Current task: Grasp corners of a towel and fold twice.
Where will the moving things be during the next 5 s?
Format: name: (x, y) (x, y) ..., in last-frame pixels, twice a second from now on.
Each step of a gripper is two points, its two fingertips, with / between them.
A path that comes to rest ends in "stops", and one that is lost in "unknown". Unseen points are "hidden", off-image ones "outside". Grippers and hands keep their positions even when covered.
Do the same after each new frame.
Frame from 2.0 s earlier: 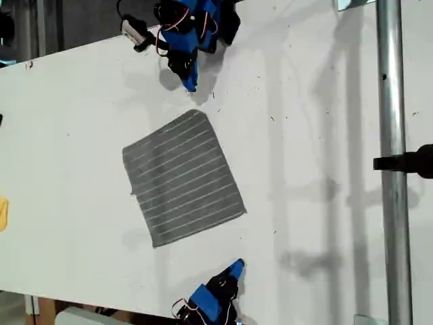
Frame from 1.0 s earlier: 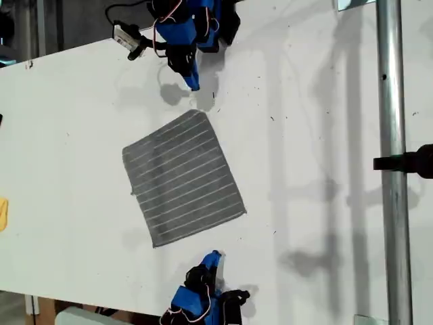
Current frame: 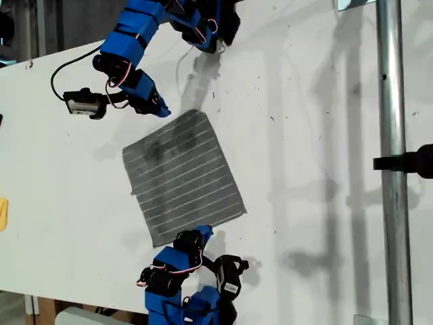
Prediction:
gray striped towel: (184, 179) (184, 179) (184, 179) (184, 179) (183, 179) (183, 179) (183, 179) (188, 177) (193, 175) (197, 173) (185, 173)
robot's left gripper: (209, 224)/(209, 225) (210, 223)/(210, 231) (211, 225)/(210, 233) (211, 226)/(210, 234) (212, 226)/(211, 234) (220, 211)/(211, 232) (231, 204)/(224, 224) (233, 203)/(232, 205) (232, 206)/(232, 206) (243, 209)/(243, 209) (202, 216)/(201, 216)
robot's right gripper: (164, 114)/(164, 111) (176, 112)/(168, 92) (190, 109)/(183, 92) (196, 119)/(193, 113) (196, 122)/(196, 121) (197, 122)/(197, 122) (198, 122)/(197, 122) (198, 124)/(198, 124) (200, 124)/(200, 124) (204, 122)/(203, 121) (170, 134)/(170, 133)

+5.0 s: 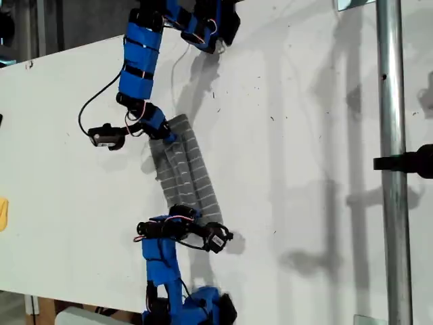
gray striped towel: (185, 173) (165, 179) (173, 177) (172, 178) (171, 178) (171, 178) (171, 178) (171, 178) (172, 179) (179, 164) (189, 139)
robot's left gripper: (202, 216)/(201, 216) (170, 223)/(170, 224) (185, 220)/(184, 220) (200, 225)/(199, 230) (188, 243)/(186, 260) (198, 264)/(199, 280) (219, 261)/(219, 261) (224, 257)/(225, 257) (225, 254)/(225, 254) stops
robot's right gripper: (170, 134)/(170, 133) (133, 142)/(133, 141) (157, 132)/(157, 132) (168, 126)/(165, 119) (158, 106)/(155, 87) (162, 83)/(164, 61) (167, 85)/(170, 62) (157, 110)/(158, 88) (158, 136)/(158, 123) (173, 111)/(173, 111) (171, 96)/(171, 95)

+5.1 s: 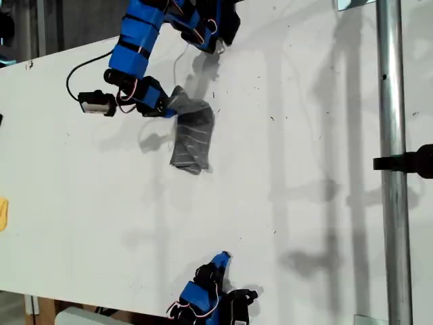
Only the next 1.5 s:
robot's right gripper: (171, 113)/(171, 113) (149, 152)/(150, 132) (159, 103)/(159, 102) (188, 85)/(189, 84)

